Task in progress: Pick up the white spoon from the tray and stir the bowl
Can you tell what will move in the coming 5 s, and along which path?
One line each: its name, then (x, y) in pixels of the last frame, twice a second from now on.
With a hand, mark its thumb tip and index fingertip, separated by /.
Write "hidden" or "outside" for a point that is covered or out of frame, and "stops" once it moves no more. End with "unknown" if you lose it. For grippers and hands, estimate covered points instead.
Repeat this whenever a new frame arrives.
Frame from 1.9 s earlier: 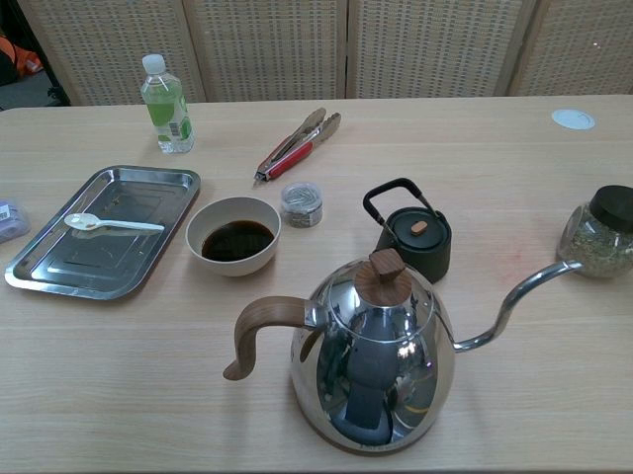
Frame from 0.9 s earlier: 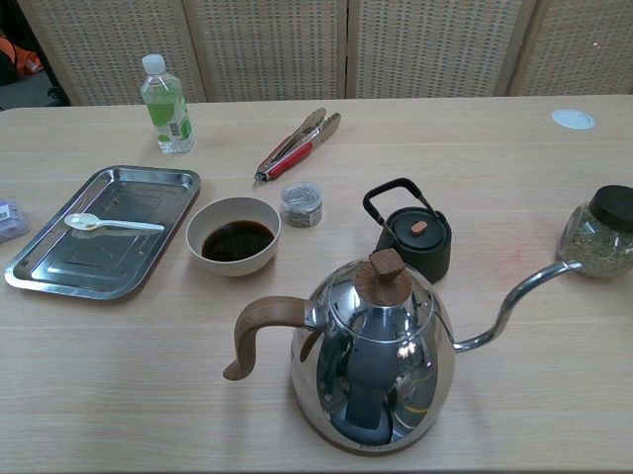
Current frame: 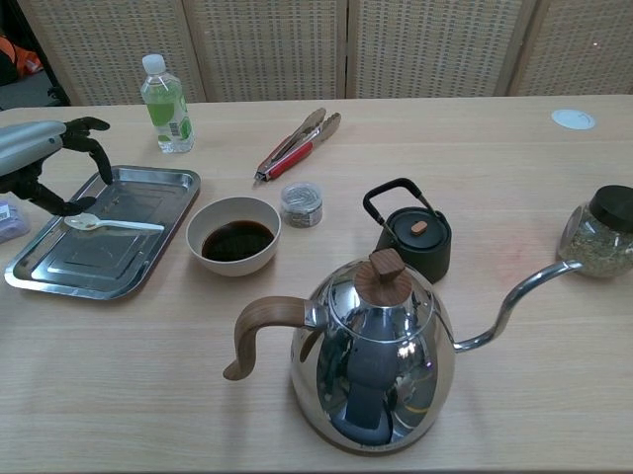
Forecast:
white plastic spoon: (112, 223) (112, 223) (112, 223) (112, 223) (112, 223) (112, 223) (113, 222) (110, 214) (110, 194) (136, 163) (203, 167)
five-fingered robot hand: (94, 200)/(109, 183) (129, 209)/(139, 189) (134, 210)/(144, 194) (143, 219)/(153, 209) (152, 228)/(162, 222) (153, 230)/(162, 223) (150, 231)/(159, 223) (146, 223)/(154, 215) (142, 199)/(149, 191) (156, 147)/(163, 137) (208, 138)/(216, 126)

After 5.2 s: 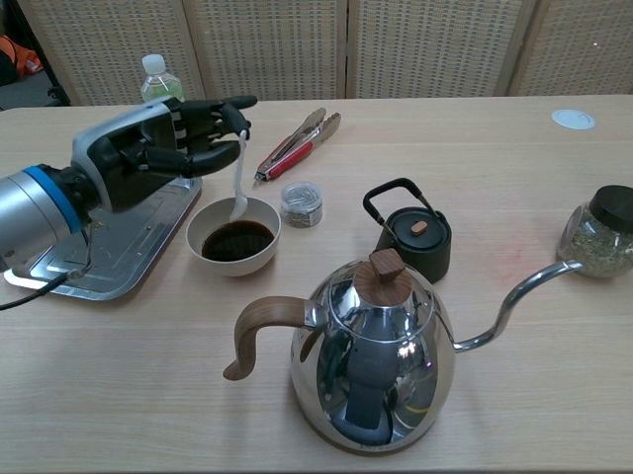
white plastic spoon: (239, 178) (265, 206) (258, 211) (253, 210) (264, 206) (275, 219) (250, 214) (268, 210) (263, 215) (254, 209) (270, 210)
five-fingered robot hand: (237, 148)/(245, 135) (267, 179)/(273, 166) (261, 185)/(267, 174) (258, 187)/(263, 176) (271, 182)/(275, 171) (279, 194)/(284, 182) (250, 190)/(256, 178) (271, 186)/(276, 175) (264, 190)/(269, 179) (256, 184)/(261, 173) (272, 186)/(277, 174)

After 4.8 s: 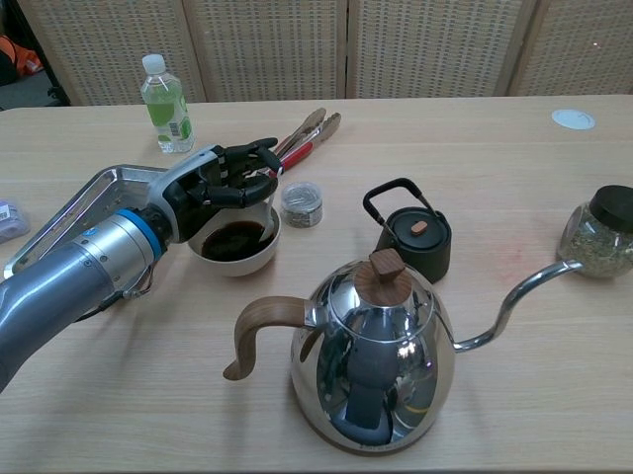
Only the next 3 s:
white plastic spoon: (270, 206) (269, 215) (270, 209) (268, 208) (258, 211) (259, 220) (271, 224)
five-fingered robot hand: (275, 183)/(280, 171) (268, 192)/(273, 179) (271, 185)/(275, 173) (270, 183)/(274, 171) (261, 187)/(266, 174) (258, 203)/(269, 170) (242, 199)/(257, 122)

